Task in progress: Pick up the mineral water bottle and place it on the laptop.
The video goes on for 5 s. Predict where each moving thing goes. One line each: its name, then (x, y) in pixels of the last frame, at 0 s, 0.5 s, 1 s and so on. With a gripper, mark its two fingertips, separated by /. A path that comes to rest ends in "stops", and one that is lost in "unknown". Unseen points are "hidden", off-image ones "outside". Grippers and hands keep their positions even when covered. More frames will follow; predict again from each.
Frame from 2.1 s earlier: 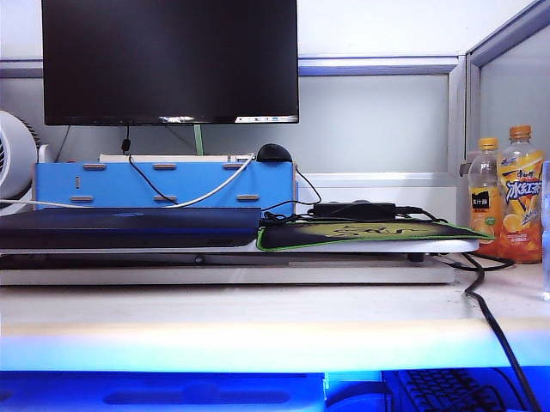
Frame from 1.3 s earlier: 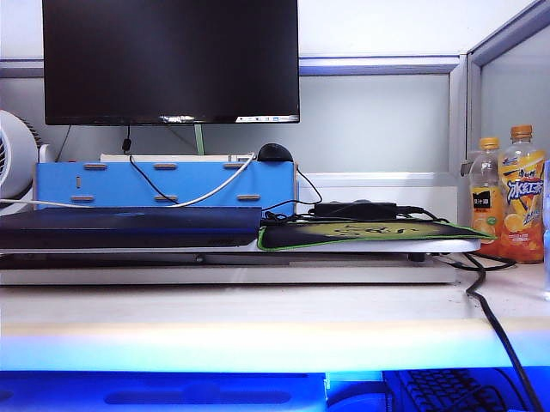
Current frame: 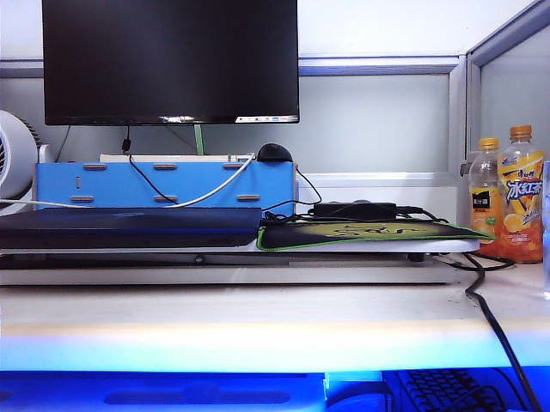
clear mineral water bottle: (548, 216) (548, 216) (548, 216) (548, 216) (548, 216) (533, 187) (469, 78) (392, 6) (292, 26) (223, 76) (196, 124)
robot's right gripper: outside outside (539, 187)/outside (533, 191)/outside (531, 197)/outside outside (485, 45)/(509, 46) outside (270, 7)/(288, 14) (195, 59)/(215, 66) (178, 114)/(199, 116)

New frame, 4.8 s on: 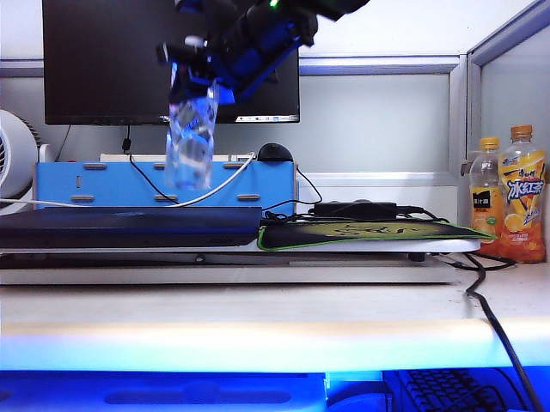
clear mineral water bottle: (192, 115) (202, 143) (204, 147) stops
robot's right gripper: (174, 100)/(195, 103) (182, 129)/(203, 131) (164, 116)/(216, 120) (180, 18)/(216, 23) outside outside outside outside outside outside outside

